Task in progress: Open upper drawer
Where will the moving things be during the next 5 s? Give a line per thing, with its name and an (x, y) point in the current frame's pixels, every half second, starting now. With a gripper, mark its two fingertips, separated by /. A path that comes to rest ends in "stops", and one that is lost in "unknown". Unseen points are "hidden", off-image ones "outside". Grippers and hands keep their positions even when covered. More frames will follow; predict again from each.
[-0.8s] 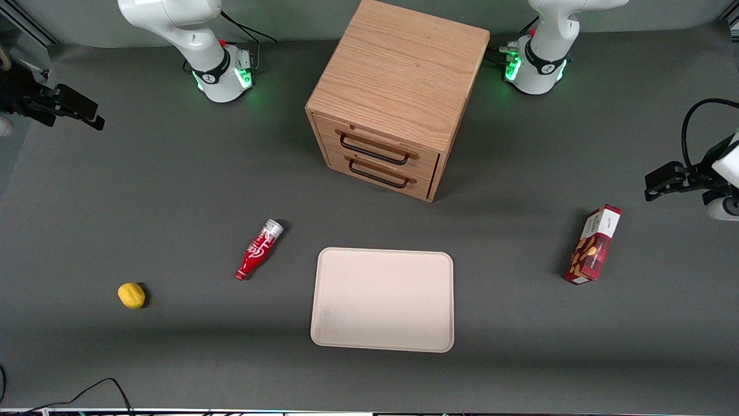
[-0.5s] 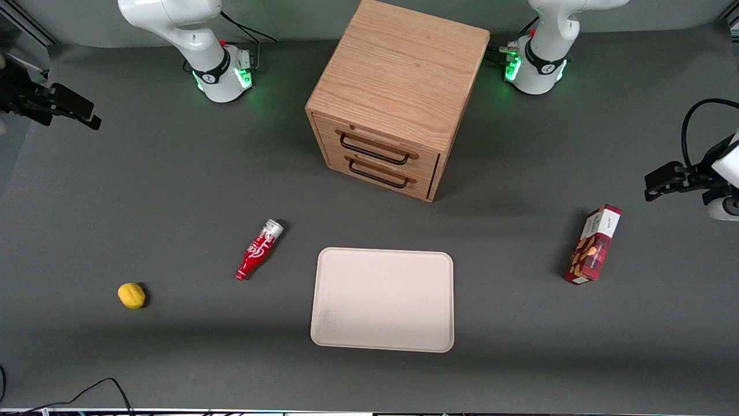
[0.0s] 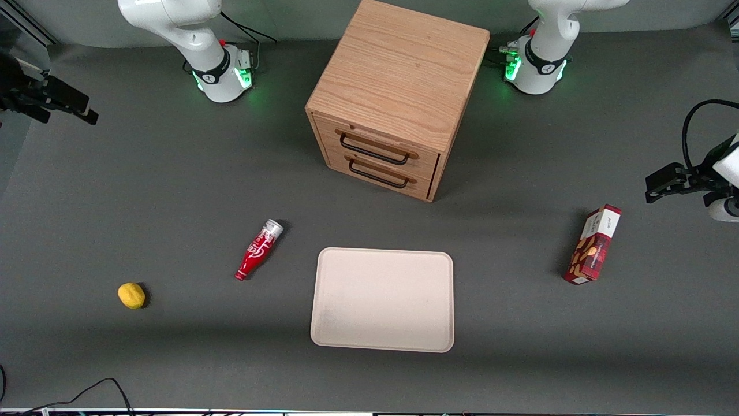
wooden upper drawer with black handle: (391, 101) (391, 101) (391, 101) (391, 101) (391, 101) (391, 101) (391, 101) (391, 101) (391, 101) (391, 101) (386, 116)
gripper: (52, 120)/(96, 121) (108, 122)/(146, 107) (241, 150)/(263, 108) (323, 182)/(341, 148) (345, 185)/(364, 153) (353, 180)/(371, 148) (355, 181)/(373, 150) (358, 180)/(376, 149) (359, 183)/(377, 152) (359, 184)/(377, 154) (351, 200)/(370, 171)

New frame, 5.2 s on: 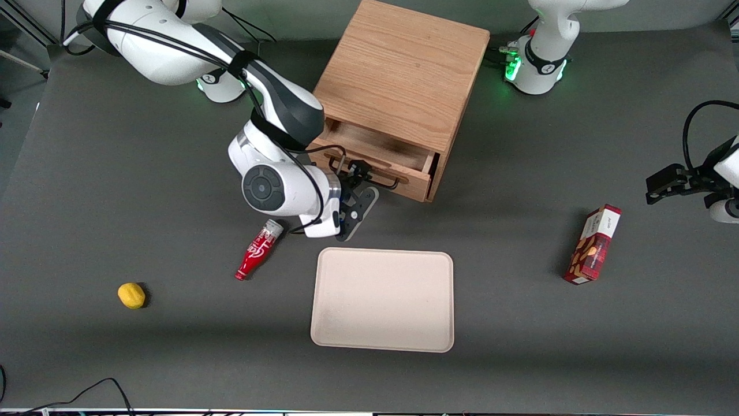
wooden upper drawer with black handle: (383, 121) (377, 138) (371, 151) (366, 162) (362, 173) (358, 183) (354, 191) stops
gripper: (349, 207)/(369, 177) (344, 224)/(365, 196) (333, 237)/(355, 209) (329, 250)/(351, 222) (320, 261)/(343, 234) (313, 270)/(337, 243) (309, 279)/(333, 253) (305, 278)/(329, 252) (265, 274)/(294, 240) (174, 257)/(215, 229) (79, 218)/(129, 206)

